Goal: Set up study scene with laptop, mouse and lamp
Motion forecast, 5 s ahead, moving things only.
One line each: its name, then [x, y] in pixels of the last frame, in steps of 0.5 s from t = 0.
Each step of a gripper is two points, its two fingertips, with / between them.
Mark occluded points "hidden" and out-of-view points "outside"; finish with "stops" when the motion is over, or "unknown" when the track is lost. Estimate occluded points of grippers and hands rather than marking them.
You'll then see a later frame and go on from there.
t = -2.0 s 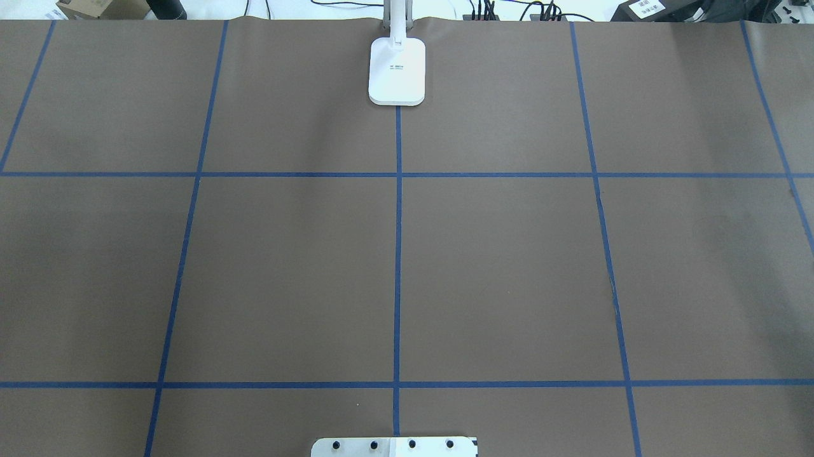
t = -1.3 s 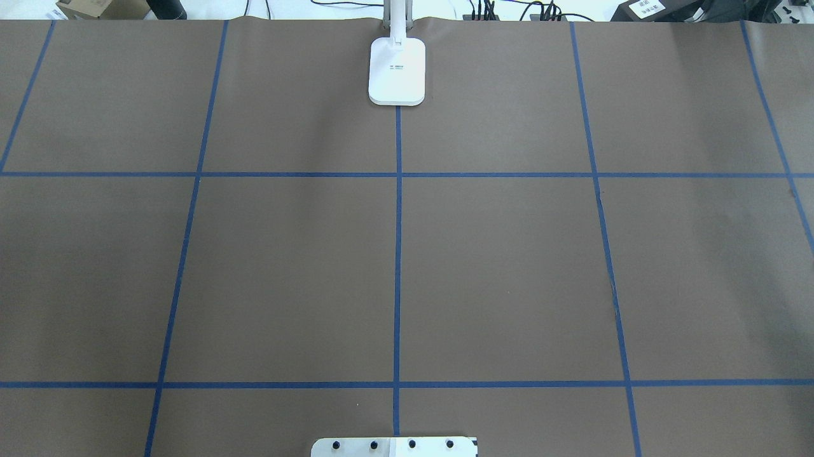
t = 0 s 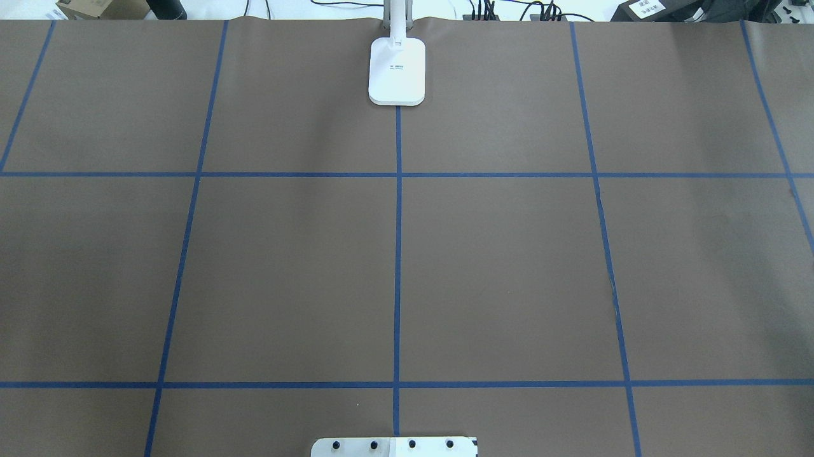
grey open laptop: hidden hidden hidden hidden [25, 205] [176, 189] [267, 206] [349, 219] [376, 215] [387, 194] [383, 166]
robot's left gripper: outside outside outside outside outside [88, 68]/[91, 65] [238, 105]/[239, 102] [338, 132]/[339, 129] [388, 126]/[389, 123] [403, 112]/[404, 109] [394, 88]/[394, 85]
robot's right gripper: outside outside outside outside outside [813, 191]/outside [812, 190]/outside [812, 192]/outside stops

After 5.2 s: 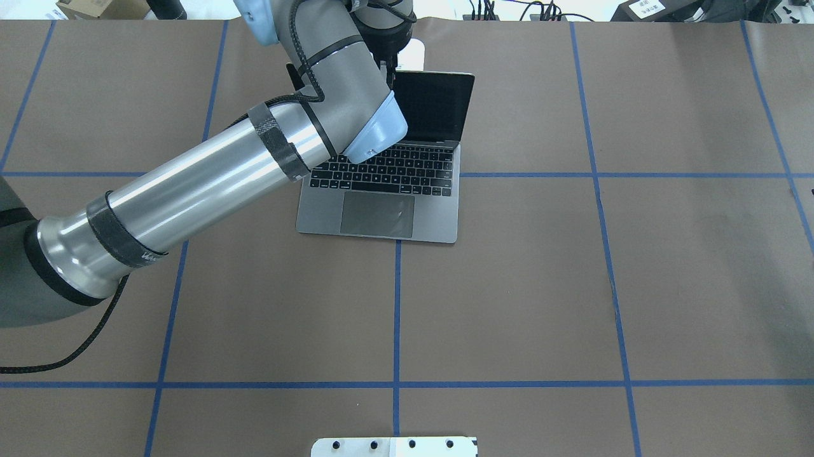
grey open laptop: [382, 155] [378, 146] [379, 139] stops
robot's left gripper: [390, 77]/[391, 74] [386, 66]/[386, 64] [388, 78]/[393, 43] [370, 103]/[379, 50] [297, 154]/[319, 98] [196, 191]/[242, 147] [113, 184]/[175, 166] [9, 143]/[72, 143] outside/[30, 142] outside/[26, 138] outside/[25, 134]

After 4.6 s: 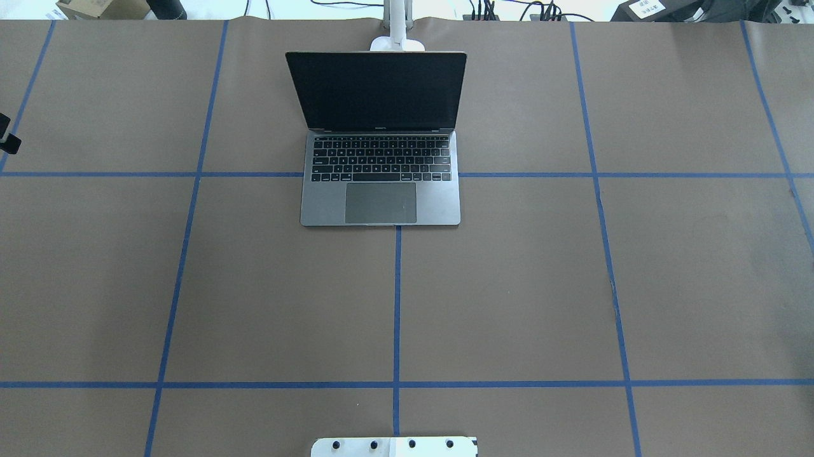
robot's left gripper: outside/[25, 137] outside/[24, 132] outside/[22, 127] outside/[19, 125] outside/[15, 122] outside/[13, 121] outside/[12, 121] outside/[11, 120] outside/[8, 119] stops

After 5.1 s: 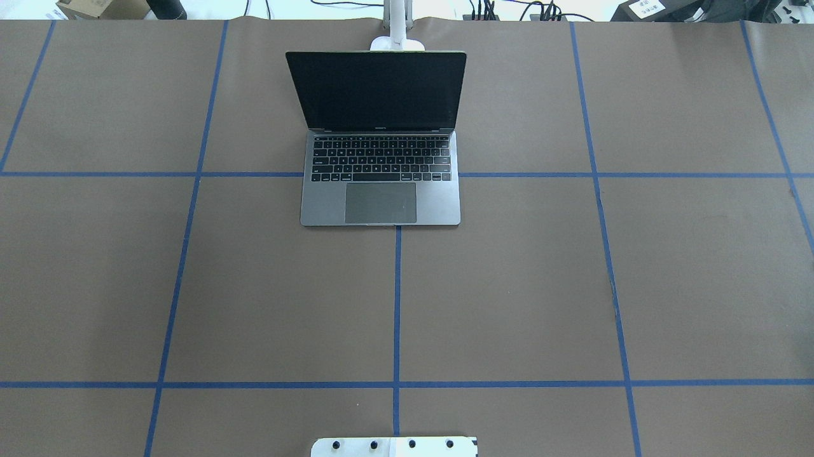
black mouse pad: hidden hidden hidden hidden hidden hidden hidden [804, 340] [754, 286] [704, 231] [662, 197]
robot's left gripper: outside/[4, 117] outside/[3, 117] outside/[3, 117] outside/[3, 117] outside/[2, 117] outside/[2, 117] outside/[1, 121] outside/[1, 124] outside/[1, 129] outside/[8, 133] outside/[11, 135]
robot's right gripper: outside outside outside outside outside outside outside [802, 331]/[801, 331] [735, 237]/[736, 237] [690, 192]/[690, 192] [645, 183]/[645, 183]

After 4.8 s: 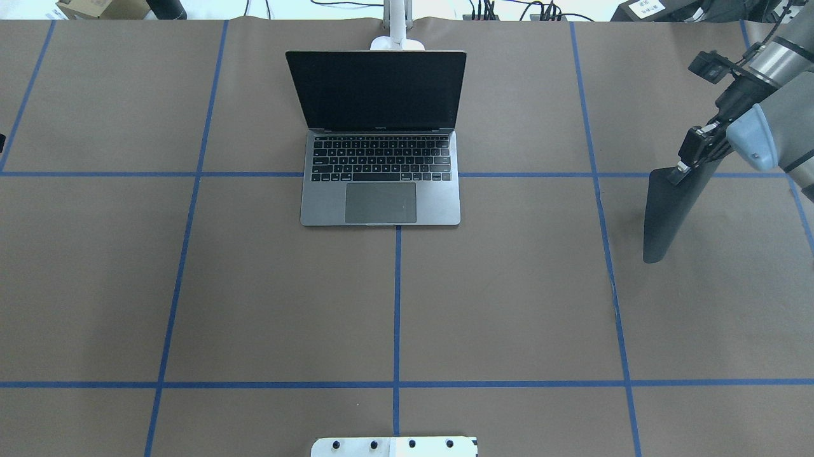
black mouse pad: [675, 201] [645, 192] [615, 184] [587, 170] [568, 162] [556, 159] [548, 155] [545, 153] [536, 156] stops
robot's left gripper: outside/[10, 135] outside/[10, 135] outside/[8, 134] outside/[8, 134] outside/[7, 134] outside/[4, 133] outside outside outside stops
robot's right gripper: [666, 182]/[666, 182] [618, 178]/[618, 178] [586, 165]/[586, 165] [562, 148]/[563, 149] [547, 143]/[547, 143] [536, 137]/[536, 137] [522, 127]/[536, 134] [510, 101]/[546, 118] [513, 88]/[550, 105] [553, 103]/[588, 114] [622, 107]/[659, 111]

